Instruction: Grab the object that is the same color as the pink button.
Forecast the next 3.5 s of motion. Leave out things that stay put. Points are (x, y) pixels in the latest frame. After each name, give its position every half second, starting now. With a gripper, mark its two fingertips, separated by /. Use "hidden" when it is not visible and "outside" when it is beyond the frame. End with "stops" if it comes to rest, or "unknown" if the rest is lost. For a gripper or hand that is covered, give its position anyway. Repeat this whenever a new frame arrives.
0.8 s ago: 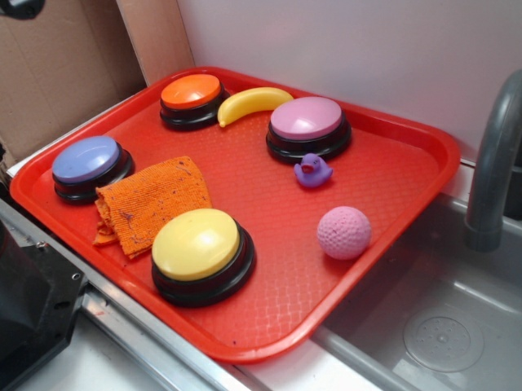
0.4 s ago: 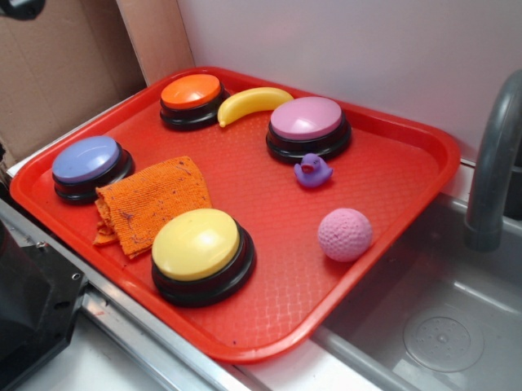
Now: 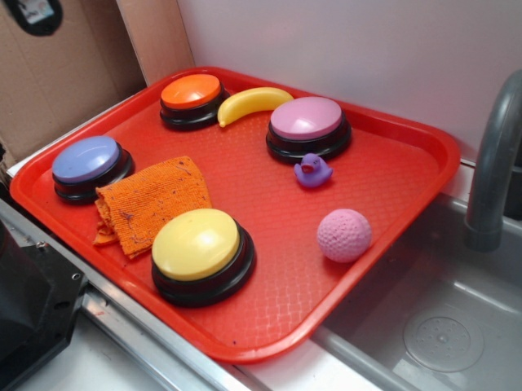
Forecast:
pink dimpled ball: (344, 235) (344, 235) (344, 235) (344, 235) (347, 235) (348, 236) (318, 187) (241, 99)
black robot gripper: (42, 31)/(86, 0) (127, 74)/(167, 29) (214, 140)/(265, 89) (282, 215)/(345, 171) (310, 250)/(365, 210) (323, 258)/(368, 224) (297, 204)/(336, 174) (233, 111)/(247, 88)

